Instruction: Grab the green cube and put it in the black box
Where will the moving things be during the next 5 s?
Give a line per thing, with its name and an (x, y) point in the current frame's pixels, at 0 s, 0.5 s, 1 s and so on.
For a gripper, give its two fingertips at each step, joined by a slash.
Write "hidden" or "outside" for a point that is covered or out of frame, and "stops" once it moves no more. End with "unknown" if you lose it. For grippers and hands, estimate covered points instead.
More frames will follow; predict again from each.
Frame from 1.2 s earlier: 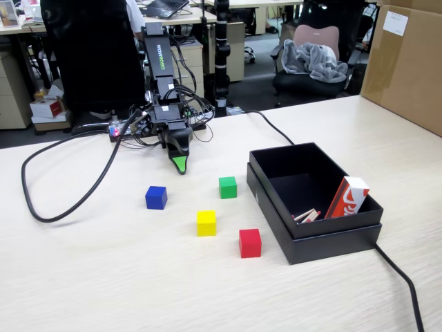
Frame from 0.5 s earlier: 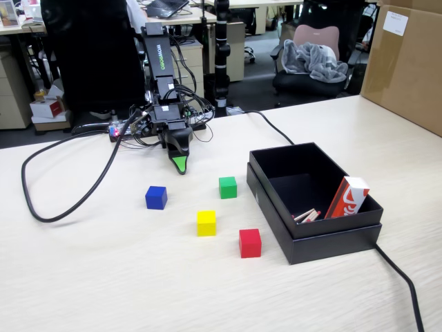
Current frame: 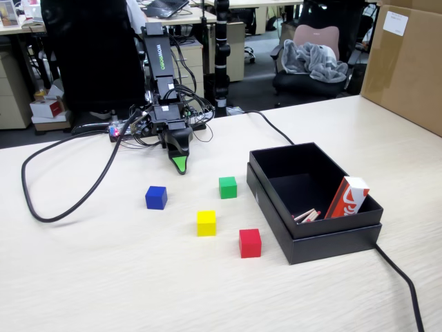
green cube: (228, 187) (228, 187) (228, 187) (228, 187) (228, 189) (226, 190) (226, 180) (249, 143) (280, 157) (284, 183) (285, 188)
black robot gripper: (182, 174)/(186, 155) (187, 173)/(195, 152) (193, 169)/(202, 150) (211, 164)/(216, 159) (226, 180)/(235, 186) (227, 190)/(236, 200) (227, 182)/(233, 190) (252, 145)/(260, 150) (283, 158)/(293, 163) (287, 170)/(303, 169) (262, 153)/(282, 144)

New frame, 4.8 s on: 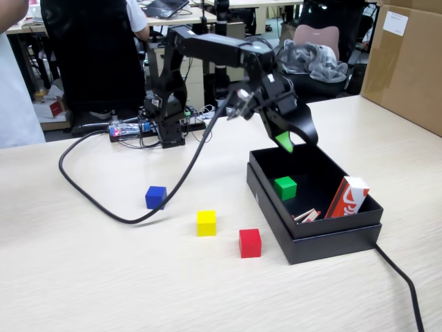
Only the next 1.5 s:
black robot gripper: (291, 152)/(315, 145) (219, 155)/(233, 144) (188, 165)/(194, 149) (184, 174)/(188, 154)

